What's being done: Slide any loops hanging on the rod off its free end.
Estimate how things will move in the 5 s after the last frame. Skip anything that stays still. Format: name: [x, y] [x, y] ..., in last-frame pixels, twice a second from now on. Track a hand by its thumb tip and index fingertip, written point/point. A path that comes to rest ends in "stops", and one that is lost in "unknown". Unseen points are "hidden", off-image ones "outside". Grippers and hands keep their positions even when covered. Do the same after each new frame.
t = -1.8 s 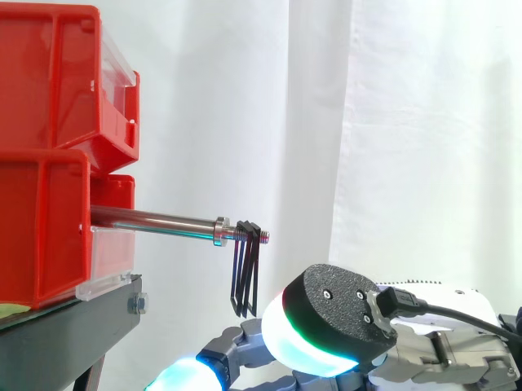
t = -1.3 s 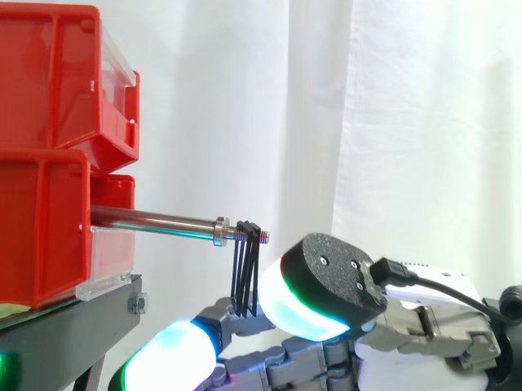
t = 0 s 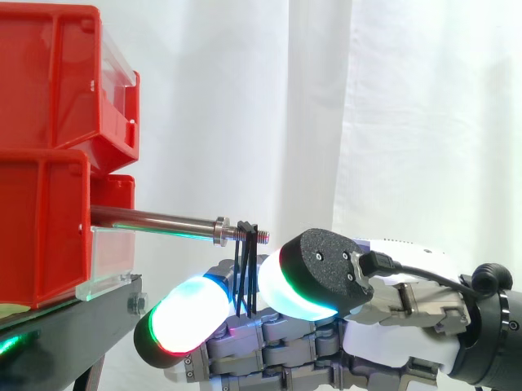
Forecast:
black rectangular loop: [239, 269] [239, 269] [239, 269] [241, 269] [245, 273] [262, 278] [295, 285] [329, 292] [397, 314] [429, 323] [433, 325]
black rectangular loop: [245, 269] [245, 269] [246, 269] [246, 269] [250, 270] [266, 274] [299, 280] [332, 286] [402, 308] [435, 317] [427, 315]
black rectangular loop: [252, 270] [253, 270] [253, 270] [252, 270] [258, 270] [274, 272] [305, 277] [336, 282] [407, 304] [439, 313] [438, 313]
robot hand with glowing fingertips: [266, 285]/[194, 325] [263, 285]/[200, 322] [264, 279]/[200, 312] [260, 284]/[217, 314] [260, 291]/[232, 317] [276, 296]/[257, 320] [319, 297]/[297, 322] [361, 299]/[337, 323] [443, 313]/[407, 333] [480, 321]/[440, 336] [462, 294]/[445, 331]

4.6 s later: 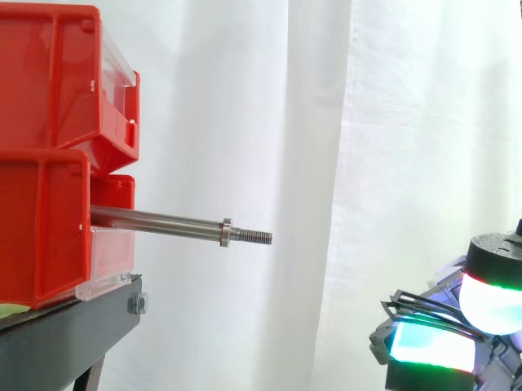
black rectangular loop: [433, 324] [433, 326] [434, 324] [431, 325] [432, 325] [432, 325] [431, 324] [429, 324] [438, 295] [449, 264] [454, 257]
black rectangular loop: [439, 318] [424, 314] [412, 316] [411, 307] [396, 323] [391, 325] [391, 318] [391, 318] [399, 292] [408, 265] [413, 256]
black rectangular loop: [443, 314] [437, 313] [439, 316] [442, 321] [444, 317] [446, 318] [446, 322] [445, 322] [455, 291] [467, 259] [477, 258]
robot hand with glowing fingertips: [485, 323]/[445, 336] [457, 287]/[445, 329] [460, 300]/[445, 327] [485, 324]/[446, 328] [464, 304]/[447, 326] [470, 306]/[447, 326] [493, 324]/[447, 325] [502, 334]/[445, 324] [499, 289]/[453, 295] [495, 245]/[463, 266] [507, 257]/[468, 262]

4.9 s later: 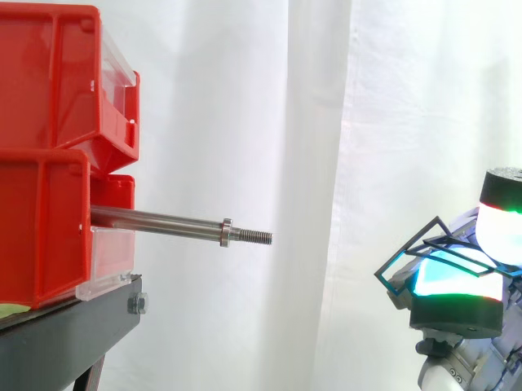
black rectangular loop: [452, 256] [462, 260] [463, 260] [463, 261] [467, 257] [470, 258] [471, 271] [471, 269] [471, 262] [470, 258] [465, 250]
black rectangular loop: [473, 257] [491, 263] [495, 265] [500, 266] [501, 279] [505, 292] [515, 289] [518, 288] [520, 288] [520, 279] [517, 270]
robot hand with glowing fingertips: [503, 255]/[469, 263] [520, 263]/[467, 259] [500, 247]/[467, 259] [480, 231]/[467, 258] [489, 234]/[467, 258] [500, 248]/[467, 258] [483, 245]/[467, 259] [486, 244]/[466, 256] [495, 241]/[470, 251] [491, 236]/[467, 246] [484, 227]/[460, 238]

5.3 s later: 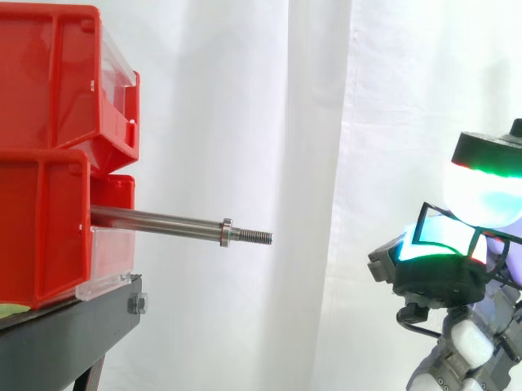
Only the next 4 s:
black rectangular loop: [460, 242] [455, 239] [442, 228] [440, 234] stops
black rectangular loop: [514, 262] [503, 267] hidden hidden hidden hidden hidden hidden hidden
robot hand with glowing fingertips: [478, 219]/[450, 230] [473, 216]/[445, 226] [460, 204]/[436, 218] [459, 210]/[435, 223] stops

